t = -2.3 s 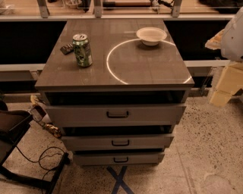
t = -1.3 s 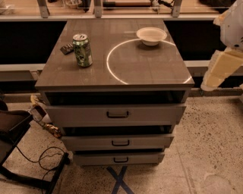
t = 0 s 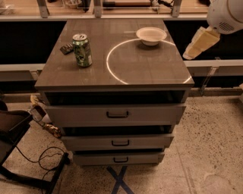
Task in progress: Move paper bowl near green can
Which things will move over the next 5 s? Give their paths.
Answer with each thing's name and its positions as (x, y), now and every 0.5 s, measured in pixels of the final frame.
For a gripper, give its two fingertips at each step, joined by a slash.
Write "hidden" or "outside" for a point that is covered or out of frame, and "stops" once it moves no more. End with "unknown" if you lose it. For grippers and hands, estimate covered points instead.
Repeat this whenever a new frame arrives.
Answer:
white paper bowl: (151, 36) (151, 36) (151, 36) (151, 36) (151, 36) (151, 36) (151, 36) (151, 33) (156, 25) (153, 26) (151, 27)
robot gripper: (186, 57)/(211, 2) (177, 54)/(200, 2) (169, 52)/(188, 2) (165, 50)/(183, 6) (161, 48)/(178, 9) (155, 50)/(172, 13) (150, 52)/(168, 17) (151, 44)/(160, 26) (153, 37)/(156, 33) (153, 37)/(155, 34) (151, 38)/(153, 34)

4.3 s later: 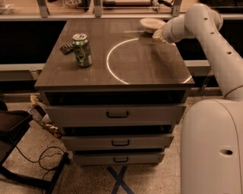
robot gripper: (153, 37)/(155, 33) (152, 38)/(154, 34) (150, 40)/(155, 31) (149, 43)/(158, 26) (147, 45)/(161, 20) (147, 45)/(162, 20) (146, 45)/(160, 22) (147, 42)/(153, 31) (151, 36)/(153, 32) (154, 32)/(156, 30) (153, 32)/(155, 30)

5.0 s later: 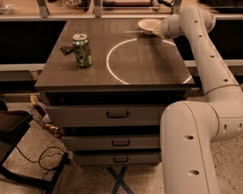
robot gripper: (153, 32)/(155, 30) (151, 37)/(160, 21) (149, 41)/(166, 12) (149, 41)/(166, 12) (149, 41)/(166, 12) (149, 41)/(164, 13) (149, 41)/(163, 14) (148, 41)/(163, 14) (148, 41)/(162, 15) (148, 41)/(161, 17) (152, 38)/(165, 14)

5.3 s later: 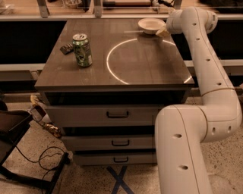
white paper bowl: (151, 26) (151, 26) (151, 26) (151, 26) (151, 26) (153, 25) (155, 23) (155, 23) (155, 23) (159, 16) (164, 9)
robot gripper: (156, 34)/(169, 10) (156, 35)/(168, 11) (155, 36)/(168, 12) (154, 36)/(167, 12) (153, 36)/(165, 13) (155, 31)/(161, 19) (155, 28)/(159, 22) (155, 29)/(158, 23) (155, 28)/(158, 22) (160, 23)/(163, 16) (164, 15)/(167, 9)

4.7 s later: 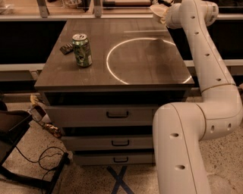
white paper bowl: (161, 14) (165, 6) (167, 2) (168, 0) hidden hidden hidden hidden hidden hidden hidden
robot gripper: (161, 20)/(164, 14) (166, 13)/(168, 7) (167, 8)/(170, 3) (168, 6)/(170, 1) (170, 4)/(172, 0) (171, 2)/(174, 0) (172, 3)/(174, 0) (173, 2)/(175, 0) (176, 2)/(178, 0) (178, 2)/(181, 0) (179, 2)/(181, 0)

